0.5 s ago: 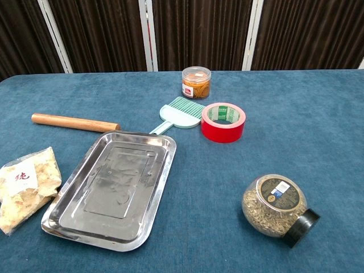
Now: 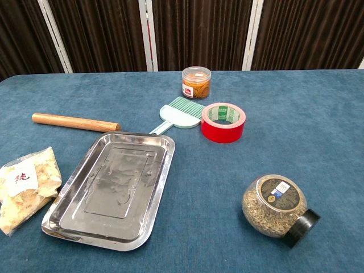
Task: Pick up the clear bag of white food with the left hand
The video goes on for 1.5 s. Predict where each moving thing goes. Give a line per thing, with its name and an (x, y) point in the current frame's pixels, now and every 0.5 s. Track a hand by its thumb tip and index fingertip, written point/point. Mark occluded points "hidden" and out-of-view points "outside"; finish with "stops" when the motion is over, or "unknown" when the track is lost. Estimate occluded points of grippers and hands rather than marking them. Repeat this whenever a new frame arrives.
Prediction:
clear bag of white food: (27, 188) (25, 188) (22, 174) (55, 126)
left robot hand: outside (2, 199)/(19, 152) (20, 186)/(17, 148) (52, 141)/(47, 102)

